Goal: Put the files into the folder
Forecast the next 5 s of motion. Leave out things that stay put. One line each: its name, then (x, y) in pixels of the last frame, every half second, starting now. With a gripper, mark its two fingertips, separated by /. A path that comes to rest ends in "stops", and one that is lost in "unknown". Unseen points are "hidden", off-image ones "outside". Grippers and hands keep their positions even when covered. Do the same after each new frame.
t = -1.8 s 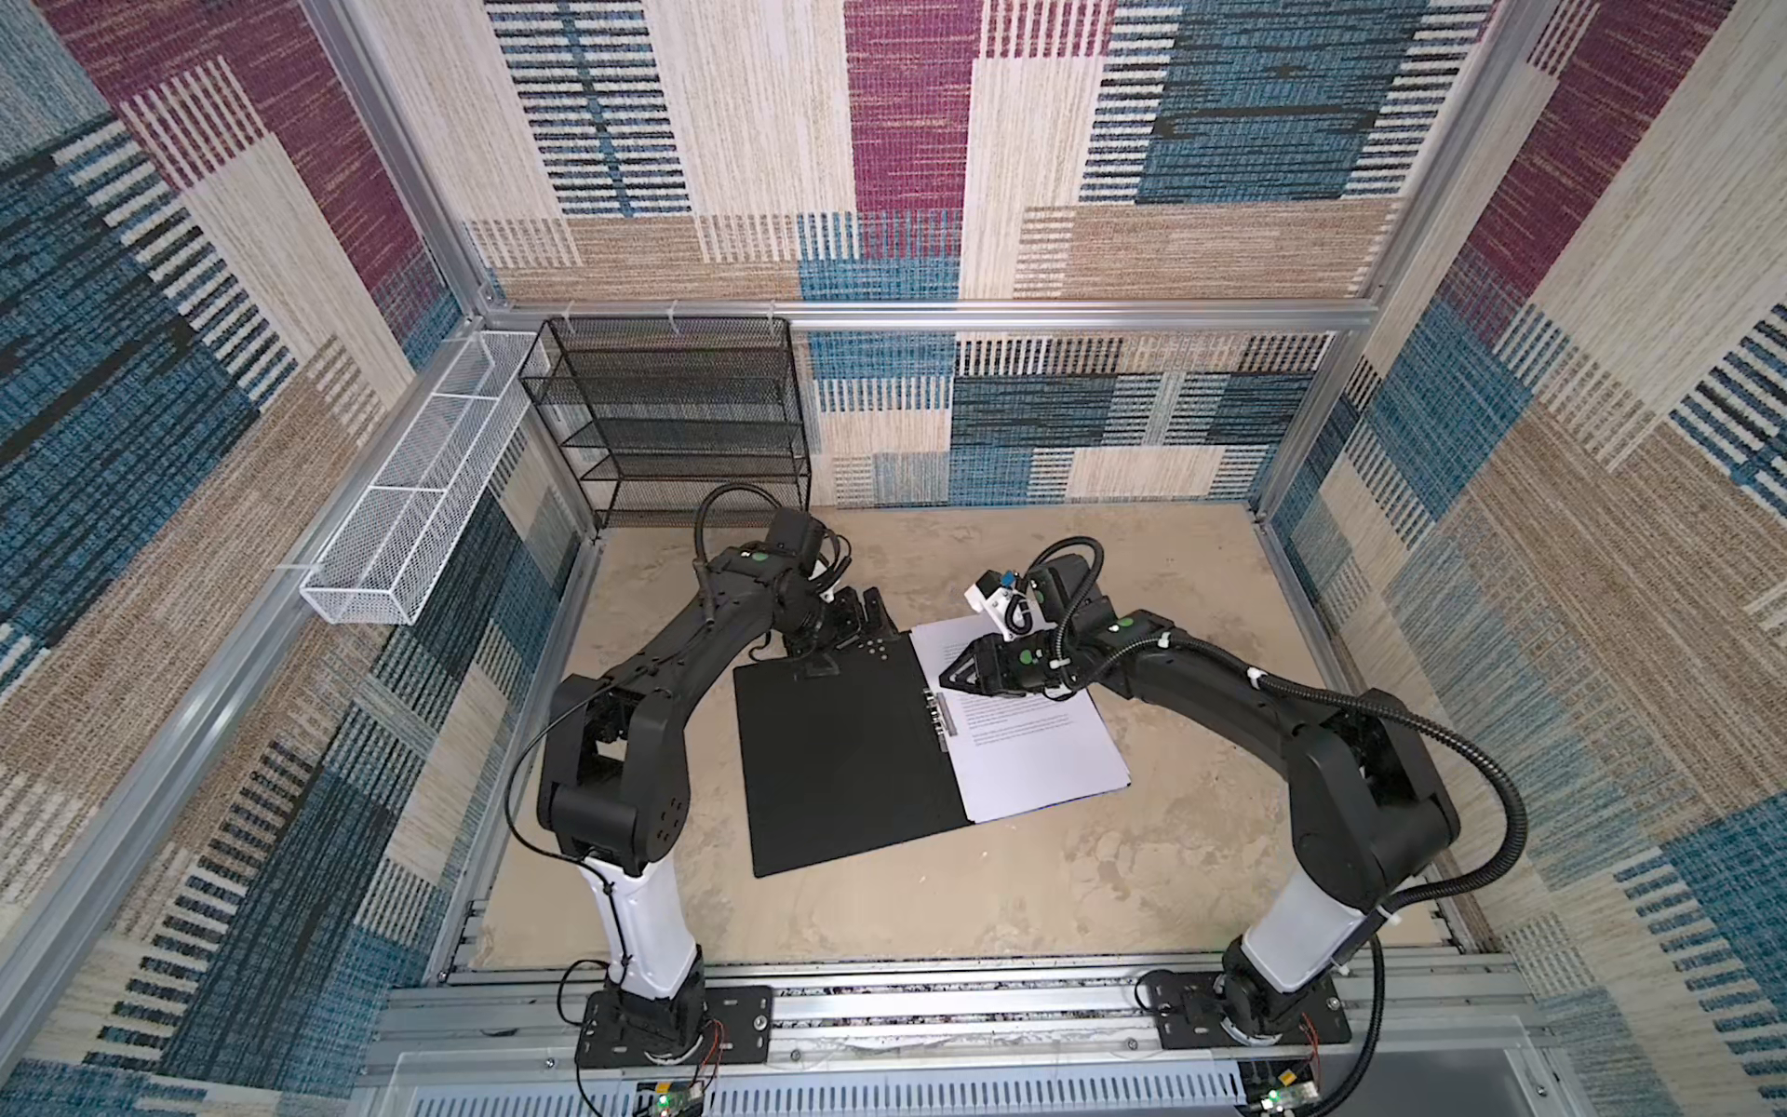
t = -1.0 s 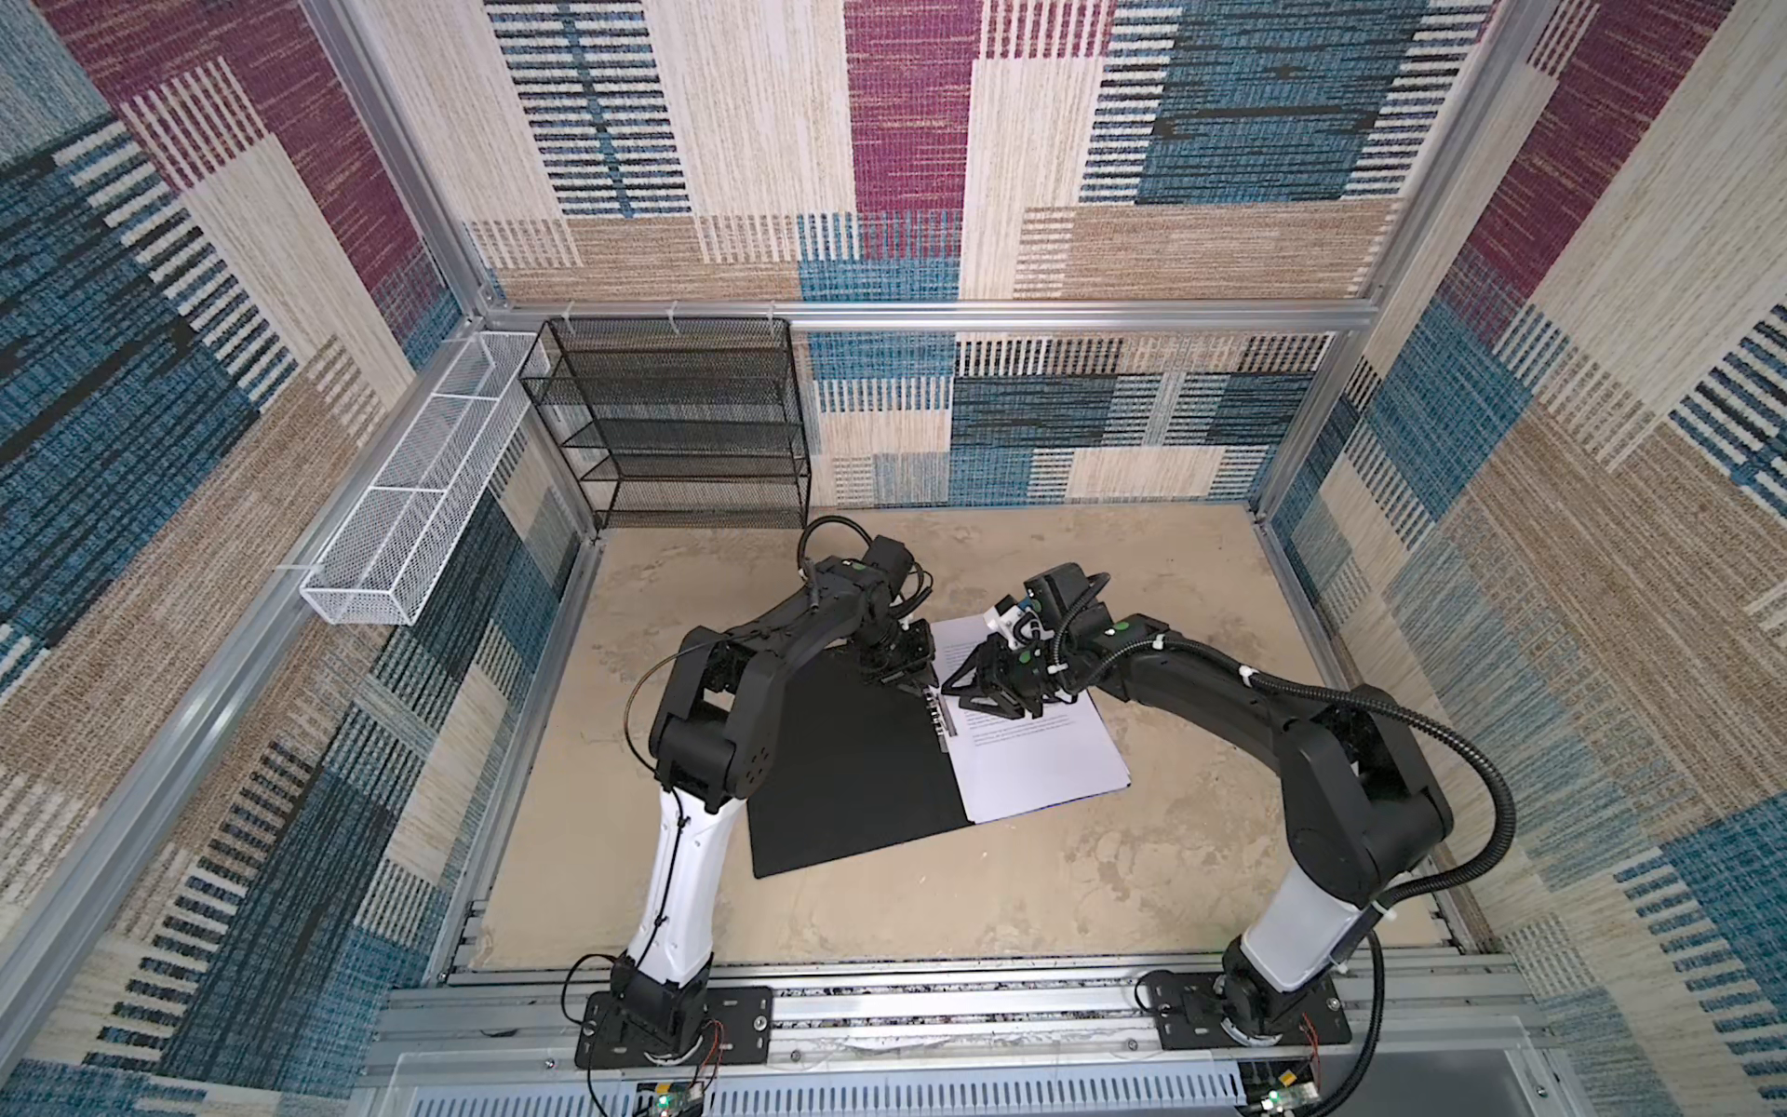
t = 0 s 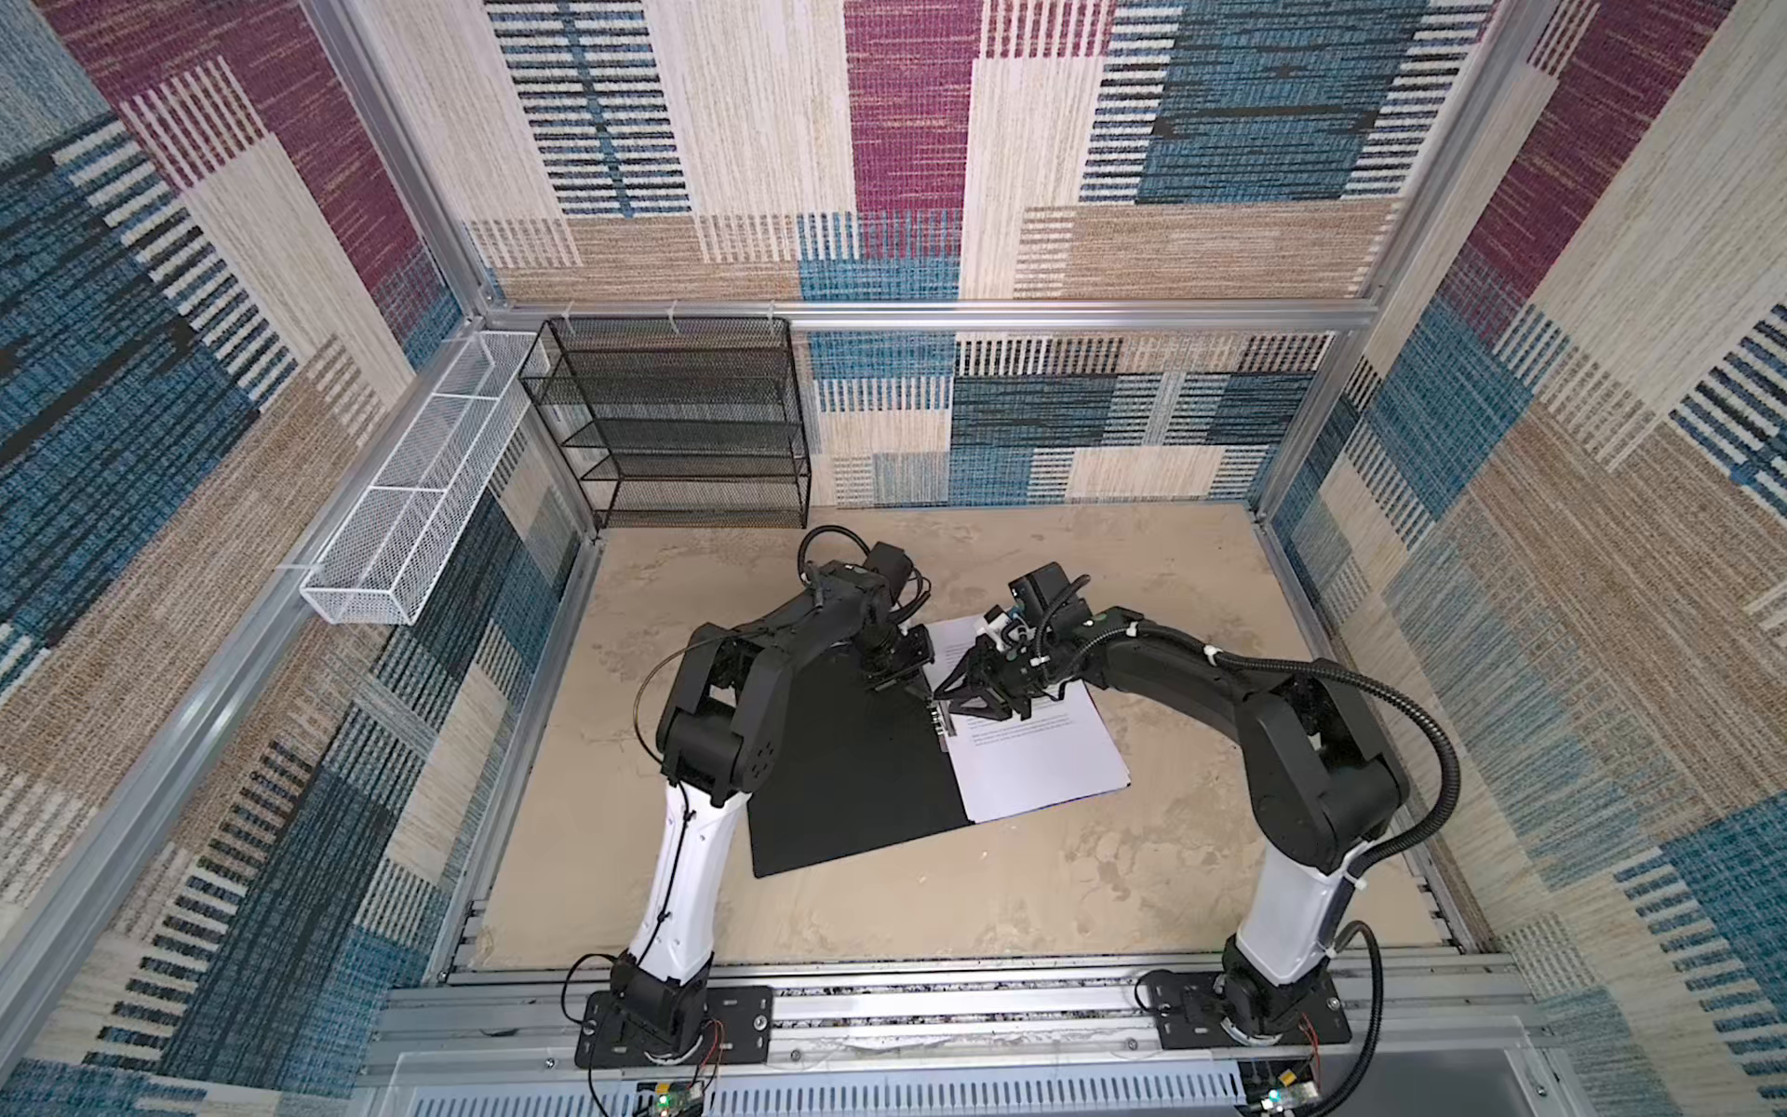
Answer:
robot's right gripper: (935, 695)/(949, 708) (929, 709)/(942, 722) (929, 711)/(940, 724) (933, 703)/(942, 715) (934, 697)/(943, 709) (939, 703)/(945, 711) (947, 720)/(948, 722) (955, 728)/(956, 729) (959, 740)/(960, 741) stops

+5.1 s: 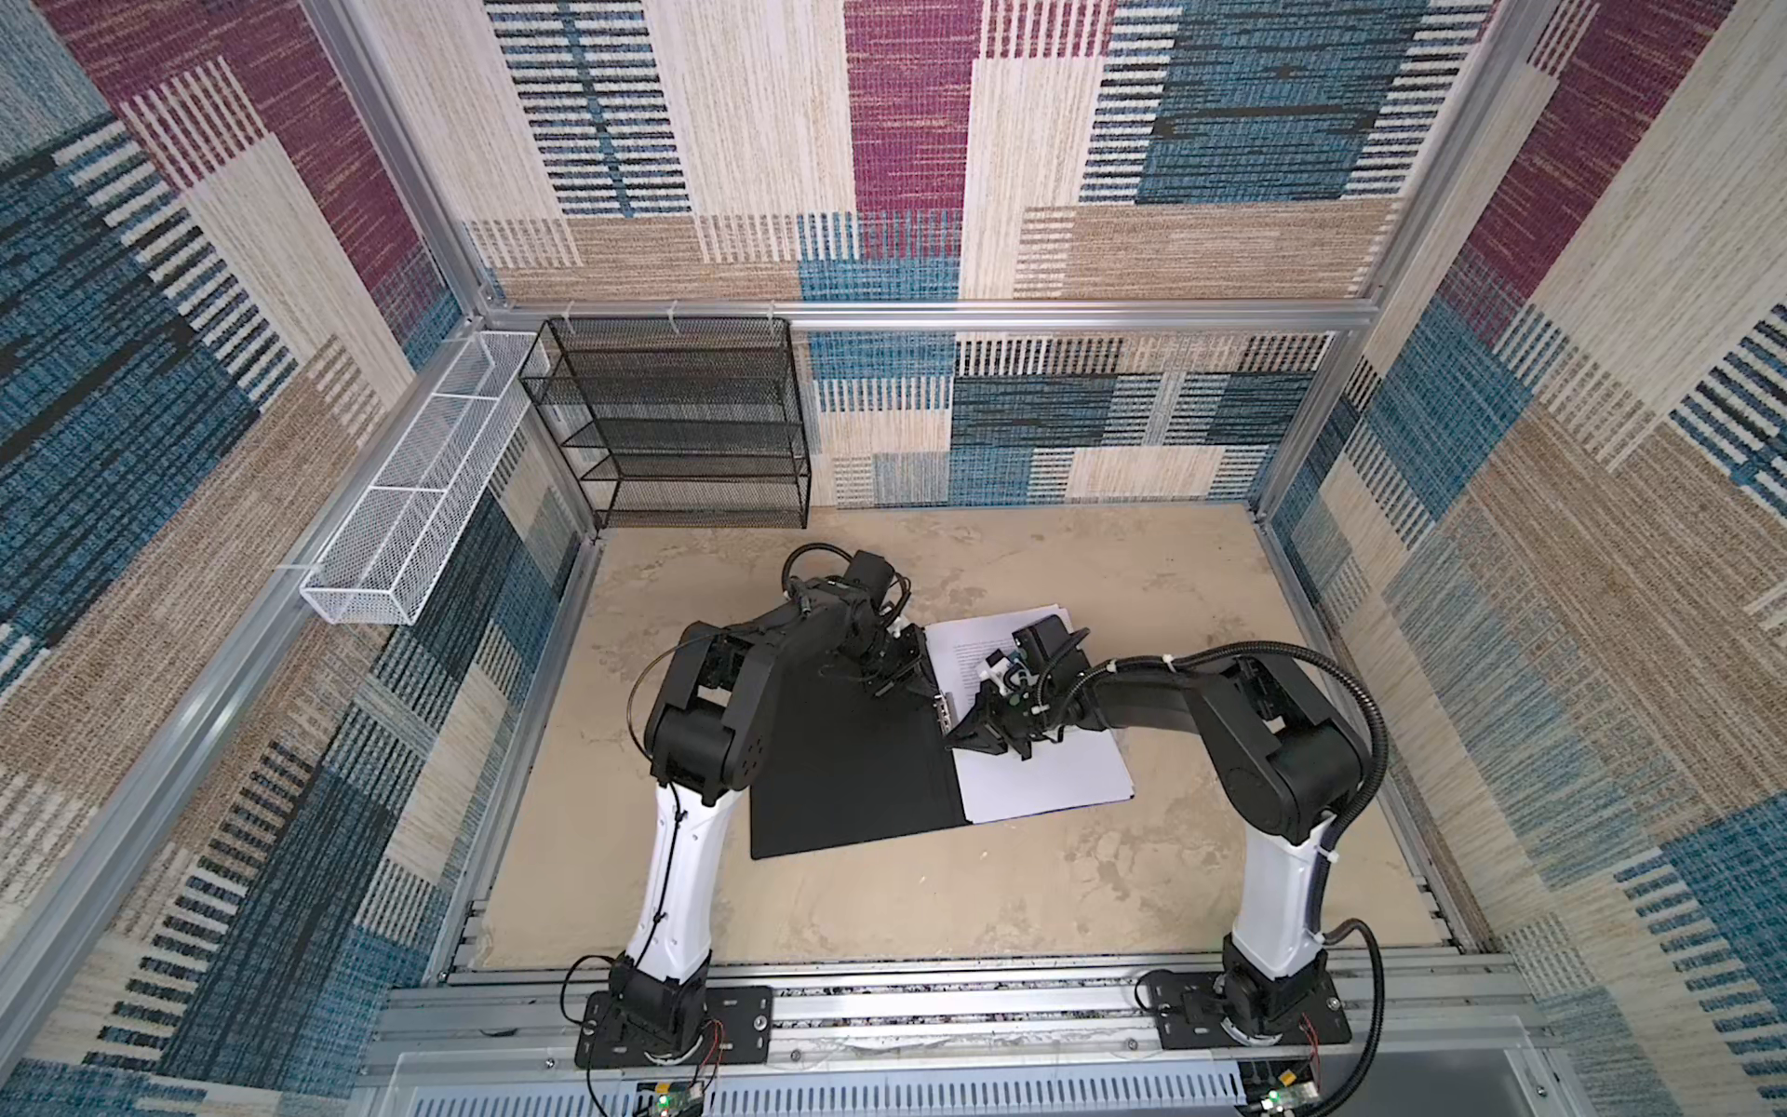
red folder with black lining: (930, 729) (930, 726) (938, 729) (940, 723) (941, 718) (941, 718) (942, 717) (945, 716) (948, 705) (945, 693) (917, 698)
white printed paper sheets: (1028, 715) (1028, 715) (1030, 715) (1032, 709) (1033, 704) (1033, 704) (1034, 704) (1037, 704) (1040, 699) (1024, 698) (983, 704)
robot's left gripper: (936, 697)/(937, 696) (937, 696)/(938, 695) (940, 694)/(941, 693) (939, 693)/(945, 689) (938, 633)/(971, 610) (768, 706)/(828, 671) (735, 750)/(786, 708) (759, 723)/(801, 686) (770, 714)/(807, 674) (787, 647)/(815, 611) (823, 614)/(850, 581)
robot's right gripper: (947, 740)/(948, 741) (942, 736)/(947, 741) (939, 720)/(955, 732) (948, 701)/(969, 714) (1001, 631)/(1048, 651) (1092, 639)/(1146, 664) (1097, 653)/(1143, 682) (1083, 666)/(1124, 694) (1078, 663)/(1113, 687) (1067, 663)/(1101, 685) (1018, 672)/(1048, 692)

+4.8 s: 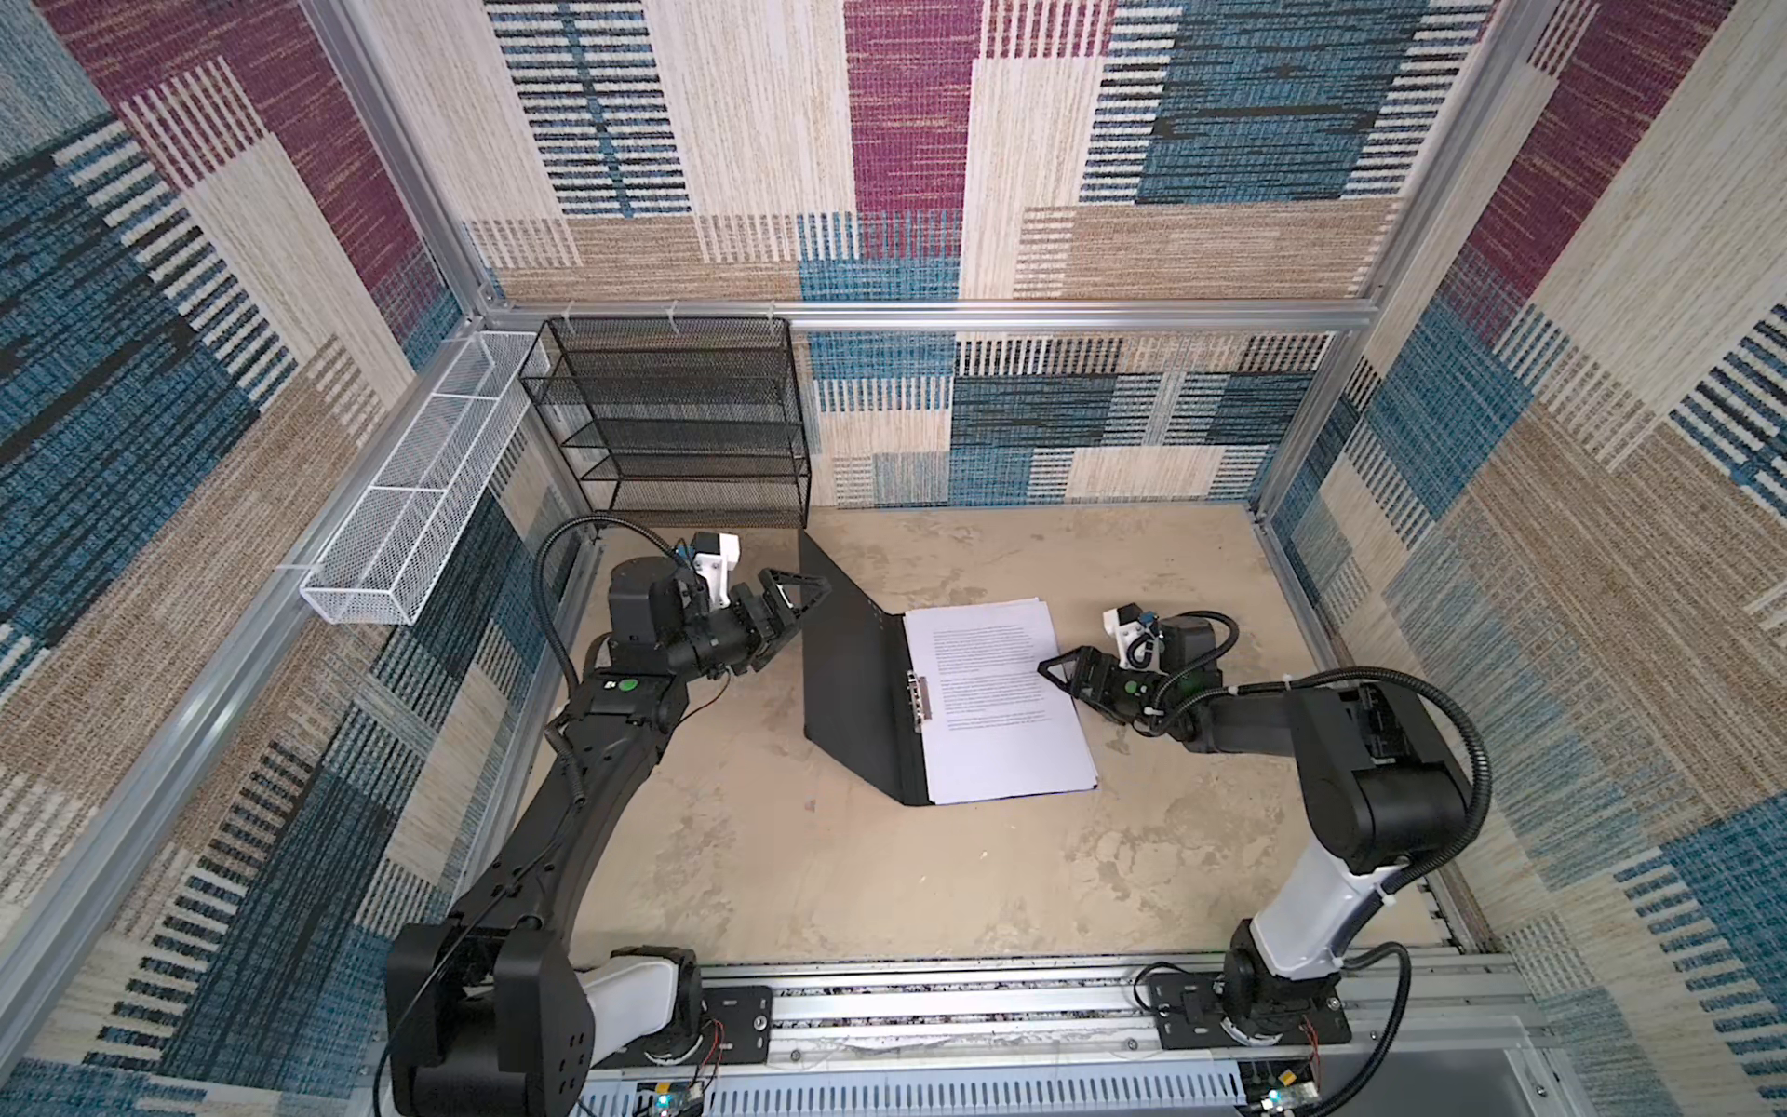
red folder with black lining: (938, 690) (885, 710) (862, 721) (854, 726) (853, 725) (852, 716) (848, 696) (888, 693) (914, 697) (919, 701) (935, 704)
white printed paper sheets: (997, 701) (961, 710) (952, 712) (952, 712) (950, 711) (947, 705) (937, 699) (926, 703) hidden hidden hidden
robot's left gripper: (802, 619)/(828, 584) (872, 618)/(904, 587) (851, 595)/(893, 560) (671, 712)/(705, 655) (665, 738)/(701, 683) (671, 735)/(710, 683) (702, 654)/(728, 606) (781, 602)/(804, 558) (893, 629)/(926, 589) (843, 620)/(885, 582) (849, 696)/(892, 675)
robot's right gripper: (1040, 670)/(1071, 691) (999, 670)/(1028, 695) (1024, 639)/(1057, 669) (1016, 670)/(1049, 698) (1004, 671)/(1033, 697) (990, 666)/(1017, 689) (983, 666)/(1011, 688) (974, 668)/(1000, 692) (1001, 645)/(1021, 680) (1010, 626)/(1040, 656) (980, 674)/(1015, 694)

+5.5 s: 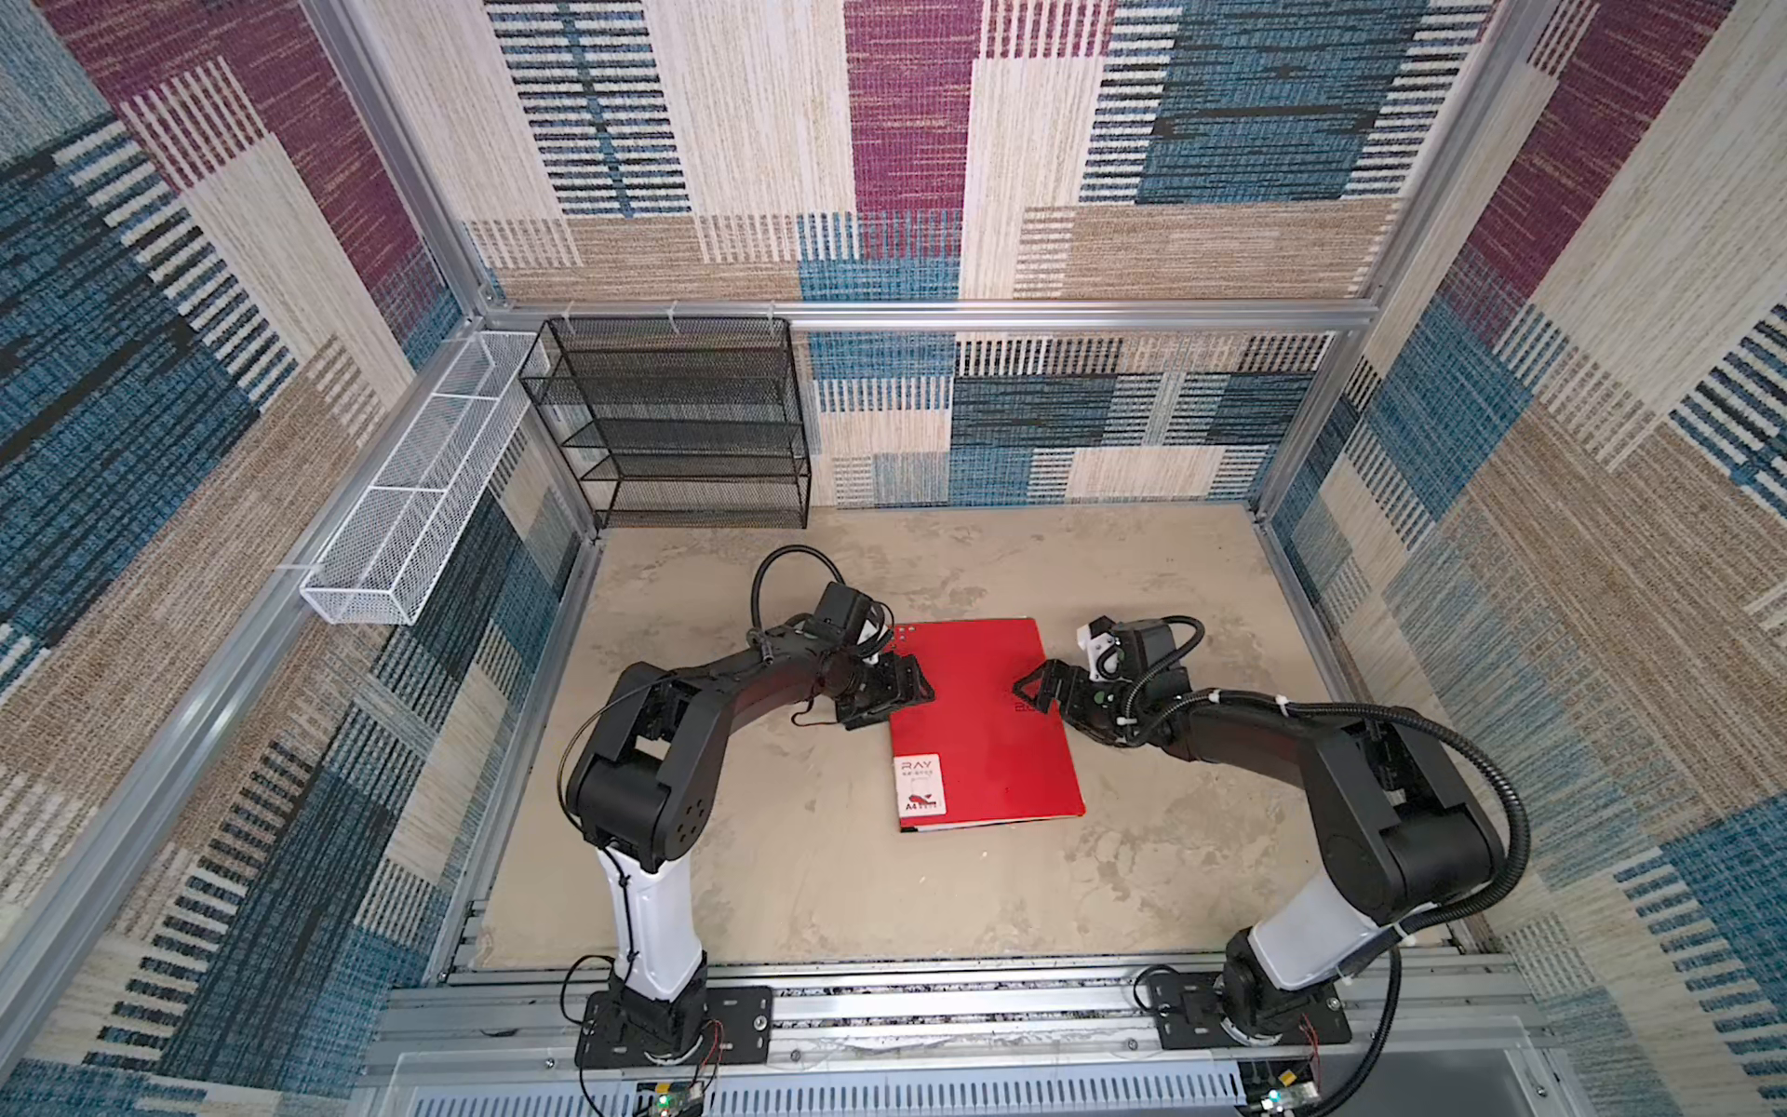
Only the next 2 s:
robot's left gripper: (890, 713)/(933, 694) (745, 631)/(810, 604) (642, 705)/(712, 688) (651, 681)/(721, 668) (661, 681)/(731, 671)
robot's right gripper: (1015, 689)/(1059, 714) (1129, 562)/(1190, 589) (1176, 650)/(1247, 671) (1164, 651)/(1235, 657) (1146, 644)/(1215, 641)

